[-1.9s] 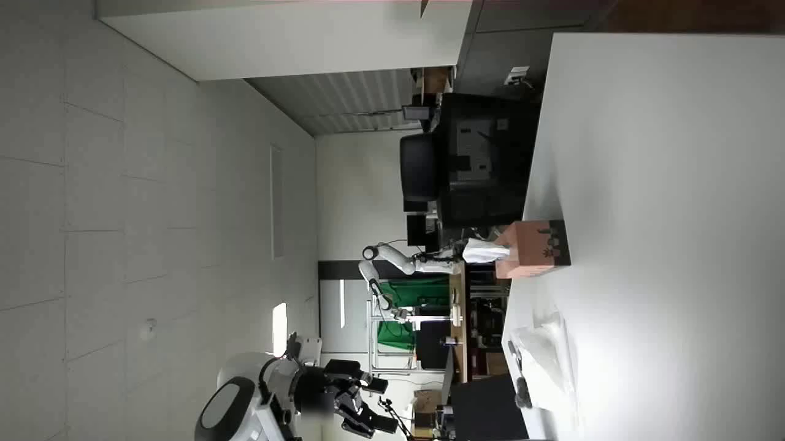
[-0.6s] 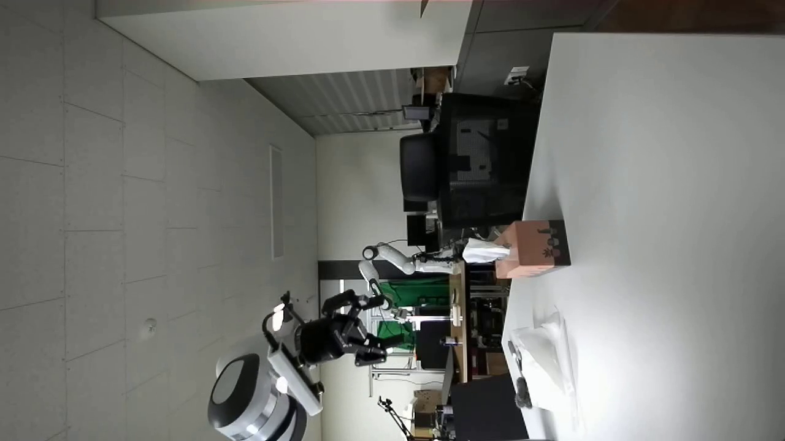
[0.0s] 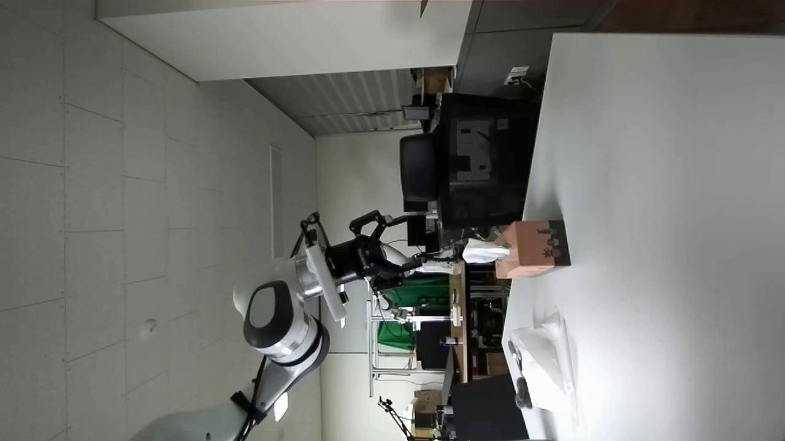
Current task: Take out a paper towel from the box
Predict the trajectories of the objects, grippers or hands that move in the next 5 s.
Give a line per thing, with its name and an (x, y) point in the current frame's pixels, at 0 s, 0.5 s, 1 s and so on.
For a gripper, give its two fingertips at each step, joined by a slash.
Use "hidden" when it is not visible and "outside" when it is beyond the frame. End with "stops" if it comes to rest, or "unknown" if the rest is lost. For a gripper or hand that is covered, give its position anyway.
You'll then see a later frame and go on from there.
gripper: (406, 218)/(420, 259) (413, 215)/(424, 256) (413, 215)/(424, 257) (415, 216)/(426, 257) (434, 221)/(443, 257) (462, 232)/(468, 263) (466, 232)/(473, 258) (474, 239)/(479, 265) (475, 238)/(477, 259) (472, 238)/(472, 246) (473, 235)/(474, 246)

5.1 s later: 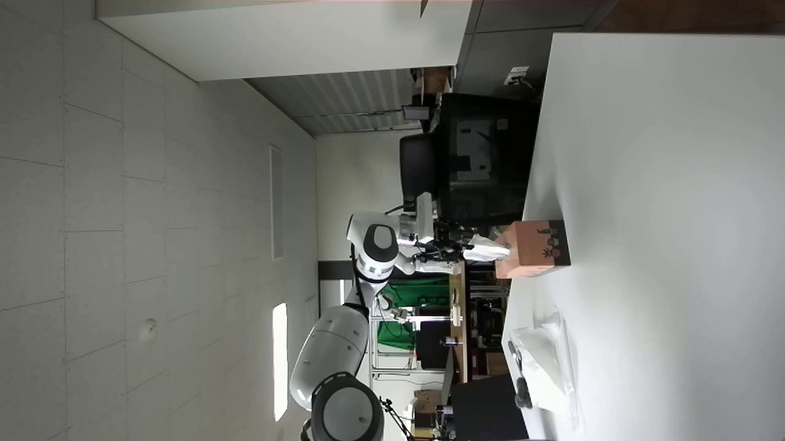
white paper towel: (486, 250) (486, 250) (487, 249) (488, 249) (485, 251) (461, 250) (433, 250) (433, 275) (443, 296) (457, 339) (466, 366)
gripper: (471, 233)/(473, 246) (470, 233)/(474, 258) (486, 240)/(489, 261) (484, 241)/(485, 248) (475, 245)/(475, 246) (436, 242)/(436, 242) (416, 252)/(416, 252) (411, 281)/(411, 281) (421, 306)/(421, 306) (433, 339)/(433, 340) (444, 365)/(444, 365)

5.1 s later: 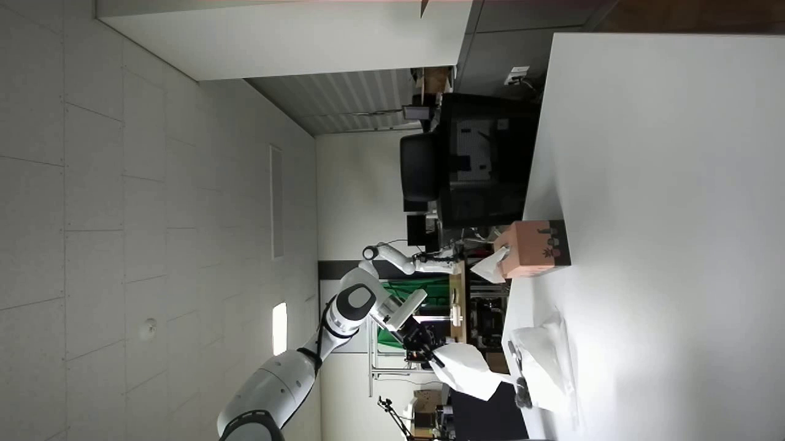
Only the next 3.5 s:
white paper towel: (467, 370) (471, 366) (483, 367) (498, 370) (514, 373) (524, 376) (533, 380) (534, 381)
gripper: (445, 365)/(444, 365) (445, 364)/(444, 364) (463, 368)/(462, 368) (485, 377)/(485, 377) (500, 370)/(494, 376) (511, 352)/(500, 372) (509, 342)/(503, 368) (490, 340)/(484, 366)

